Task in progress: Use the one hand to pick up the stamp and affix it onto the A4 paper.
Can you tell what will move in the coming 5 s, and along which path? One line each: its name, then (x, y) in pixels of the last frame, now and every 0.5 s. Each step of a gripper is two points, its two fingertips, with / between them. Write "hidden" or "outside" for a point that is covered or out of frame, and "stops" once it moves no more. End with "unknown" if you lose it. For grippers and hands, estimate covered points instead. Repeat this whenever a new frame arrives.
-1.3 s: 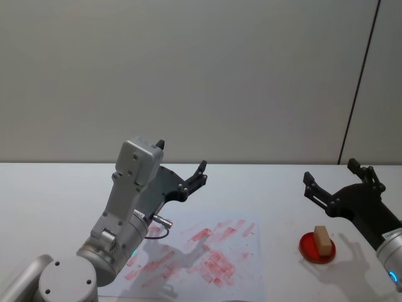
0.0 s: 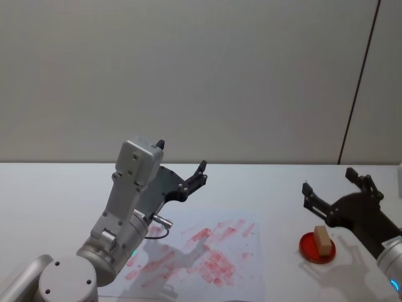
wooden block stamp: (322, 240) (322, 240) (322, 240) (322, 240) (322, 240) (316, 235) (302, 227) (278, 231) (253, 241) (237, 248) (234, 249)
robot's right gripper: (307, 187)/(348, 173) (307, 216)/(346, 201) (307, 227)/(346, 216) (299, 234)/(336, 224) (297, 237)/(321, 231) (306, 226)/(314, 223) (293, 215)/(302, 211) (257, 219)/(265, 215) (231, 232)/(238, 227) (223, 242)/(230, 236) (221, 244)/(228, 239)

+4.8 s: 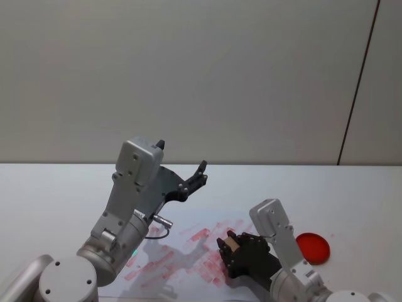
wooden block stamp: (234, 249) (234, 250) (251, 221) (280, 214) (303, 222) (312, 229) (312, 231) (313, 233) (314, 236) (314, 240) (314, 240)
robot's right gripper: (221, 243)/(228, 238) (222, 244)/(229, 239) (238, 212)/(246, 207) (268, 203)/(276, 199) (291, 212)/(299, 208) (300, 218)/(308, 215) (298, 221)/(306, 217) (300, 222)/(308, 218) (301, 226)/(309, 222) (297, 234)/(312, 226) (291, 228)/(323, 213)

